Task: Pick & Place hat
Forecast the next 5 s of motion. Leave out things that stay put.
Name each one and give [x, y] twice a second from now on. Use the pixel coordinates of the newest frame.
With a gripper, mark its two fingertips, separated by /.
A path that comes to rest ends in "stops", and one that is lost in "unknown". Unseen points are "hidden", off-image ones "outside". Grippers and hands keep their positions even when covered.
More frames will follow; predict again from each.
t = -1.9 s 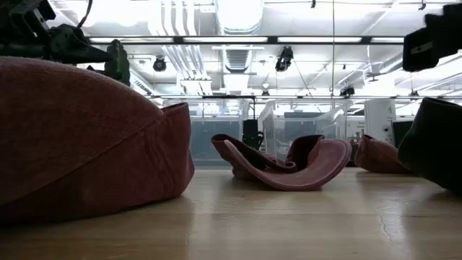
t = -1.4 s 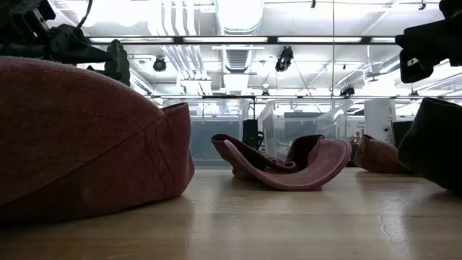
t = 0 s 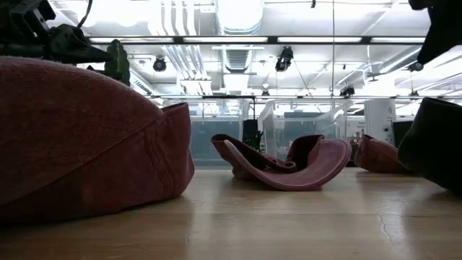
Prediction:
robot's left gripper: [122, 78]/[116, 62] [123, 76]/[117, 60] [123, 77]/[117, 61] [125, 79]/[121, 65] [125, 79]/[121, 65] [125, 79]/[121, 65] [126, 80]/[122, 66] [126, 80]/[122, 66] [128, 83]/[127, 70] [129, 86]/[129, 73] [129, 86]/[129, 73]
robot's right gripper: [421, 62]/[423, 64] [428, 82]/[438, 87] [427, 75]/[432, 77] [422, 91]/[422, 91] [433, 97]/[440, 95] [423, 113]/[442, 106] [430, 124]/[456, 118] [417, 124]/[450, 120] [421, 133]/[456, 128] [416, 130]/[449, 128] [414, 131]/[448, 131]

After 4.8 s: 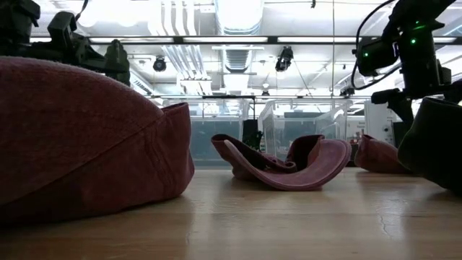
robot's right gripper: [415, 131]/[448, 131] [409, 132]/[445, 131] [412, 145]/[448, 141] [414, 144]/[449, 141] [402, 133]/[438, 132] [397, 137]/[435, 136] [387, 134]/[426, 137] [373, 136]/[408, 141] [384, 166]/[417, 162] [393, 171]/[426, 165] [398, 174]/[421, 169]

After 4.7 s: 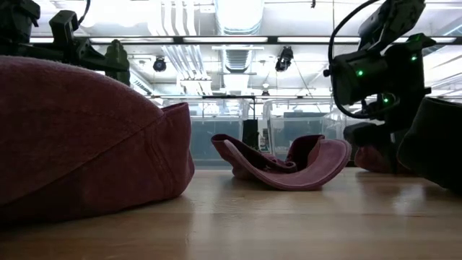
dusty red baseball cap: [391, 155] [391, 155] [394, 152] [394, 152] [400, 141] [391, 116] [376, 92] [353, 75] [321, 63] [293, 79] [296, 104]
robot's right gripper: [395, 174]/[426, 168] [404, 173]/[421, 169] [414, 165]/[418, 164] [415, 164]/[417, 163] [418, 147]/[421, 146] [409, 104]/[412, 104] [374, 77]/[376, 77] [357, 61]/[358, 61] [326, 46]/[327, 46] [291, 69]/[291, 69] [292, 87]/[292, 87]

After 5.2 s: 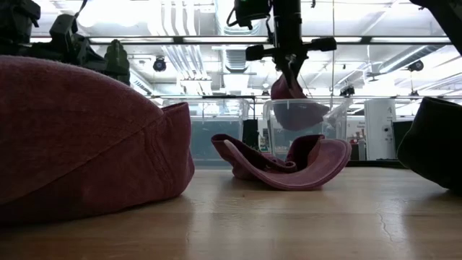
dusty red baseball cap: [297, 105] [300, 117] [313, 136] [313, 137] [313, 138] [313, 139] [313, 139] [313, 139] [311, 139] [311, 139] [315, 136]
robot's right gripper: [292, 87]/[292, 87] [290, 88]/[294, 87] [288, 88]/[297, 86] [292, 78]/[301, 77] [305, 93]/[313, 91] [321, 95]/[330, 93] [320, 97]/[327, 95] [316, 101]/[323, 100] [315, 107]/[322, 105] [315, 112]/[321, 110] [315, 114]/[317, 113]

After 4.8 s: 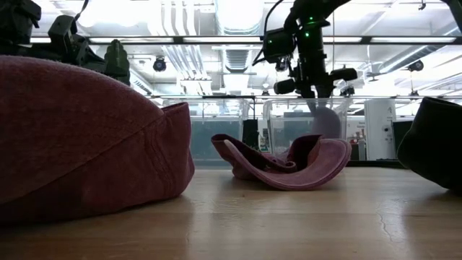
dusty red baseball cap: [312, 140] [320, 130] [314, 101] [296, 69] [304, 56] [323, 56] [329, 71] [330, 84] [327, 95] [330, 107] [335, 121]
clear plastic bin: [307, 133] [327, 133] [335, 134] stops
robot's right gripper: [316, 115]/[320, 114] [306, 102]/[306, 102] [300, 57]/[301, 57] [288, 24]/[288, 24] outside [328, 19]/[328, 18] [336, 40]/[336, 40] [333, 44]/[333, 44] [335, 66]/[335, 66] [337, 70]/[337, 69] [344, 76]/[340, 72]

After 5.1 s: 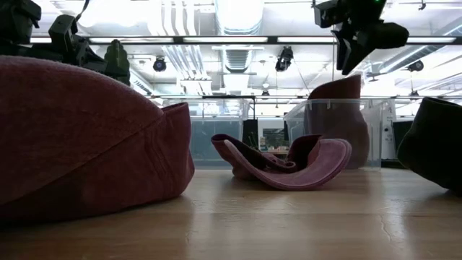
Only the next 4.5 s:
robot's right gripper: [344, 74]/[340, 70] [340, 60]/[335, 55] [343, 75]/[339, 72] [341, 82]/[337, 80] [345, 91]/[341, 90] [341, 89]/[341, 89] [329, 71]/[329, 70] [334, 82]/[334, 82] [341, 88]/[339, 87] [335, 59]/[330, 58]

